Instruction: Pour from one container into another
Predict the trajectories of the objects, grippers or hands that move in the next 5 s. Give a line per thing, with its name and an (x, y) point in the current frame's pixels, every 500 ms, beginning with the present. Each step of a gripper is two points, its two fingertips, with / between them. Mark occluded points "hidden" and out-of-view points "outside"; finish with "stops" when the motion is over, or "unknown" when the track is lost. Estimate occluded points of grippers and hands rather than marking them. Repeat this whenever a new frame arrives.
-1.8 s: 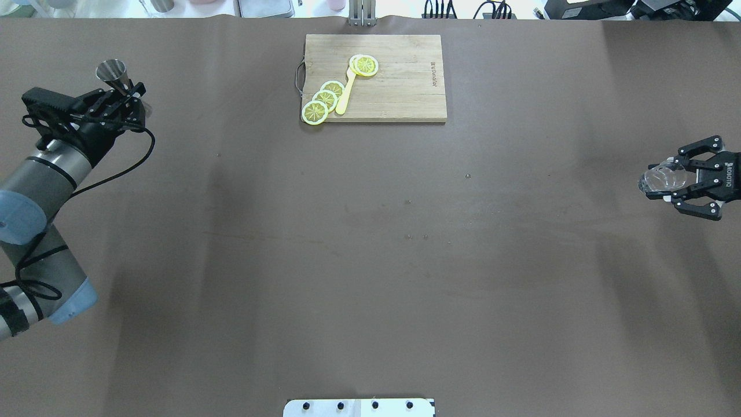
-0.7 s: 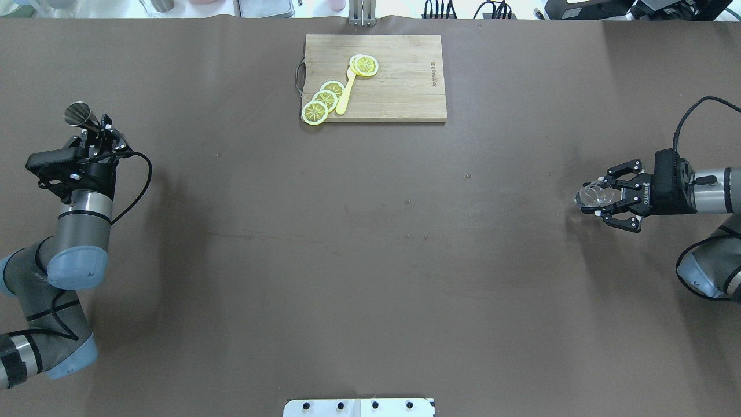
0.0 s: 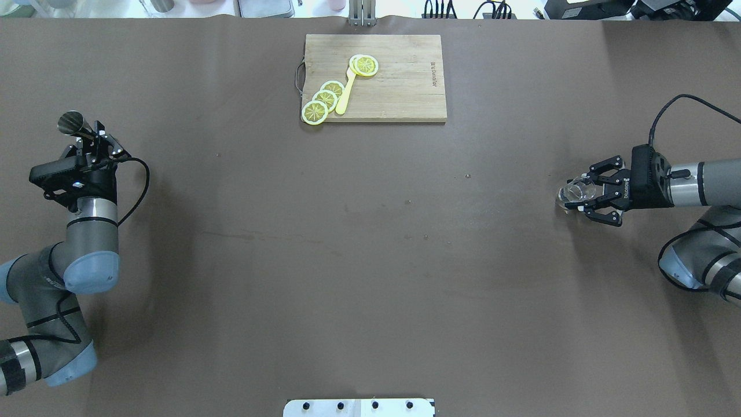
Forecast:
steel jigger: (89, 137) (89, 136) (85, 140) (89, 150) (95, 157) (98, 160) (100, 161) (103, 160) stops
robot's left gripper: (90, 126)/(100, 123) (88, 125)/(98, 122) (83, 127)/(94, 124) (86, 139)/(96, 136) (91, 146)/(101, 143) (96, 148)/(106, 145) (97, 149)/(107, 146) (100, 149)/(110, 146) (101, 149)/(111, 146) (101, 150)/(112, 147) (95, 153)/(117, 146)
robot's right gripper: (565, 205)/(567, 185) (558, 203)/(560, 183) (556, 204)/(558, 184) (553, 203)/(554, 183) (551, 203)/(553, 182) (554, 210)/(558, 173) (551, 207)/(555, 169) (554, 196)/(559, 157) (578, 162)/(586, 126) (609, 134)/(627, 107) (659, 122)/(693, 107)

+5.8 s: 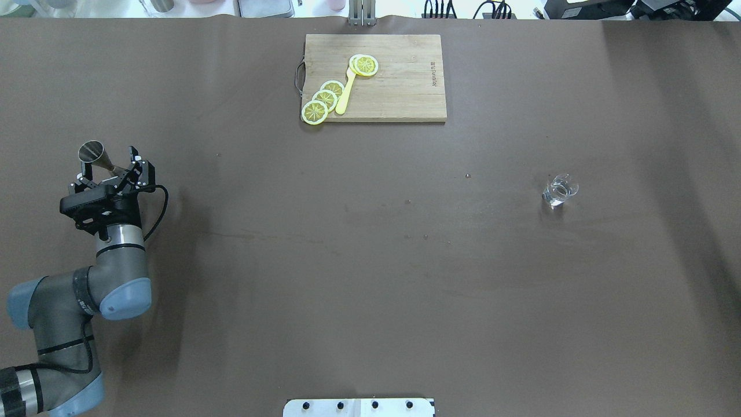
robot's left gripper: (89, 162)/(133, 149) (77, 176)/(123, 165) (56, 177)/(108, 168) (64, 171)/(121, 171) (70, 137)/(129, 149) (68, 97)/(122, 122) (42, 86)/(87, 110) outside/(23, 108) outside outside outside

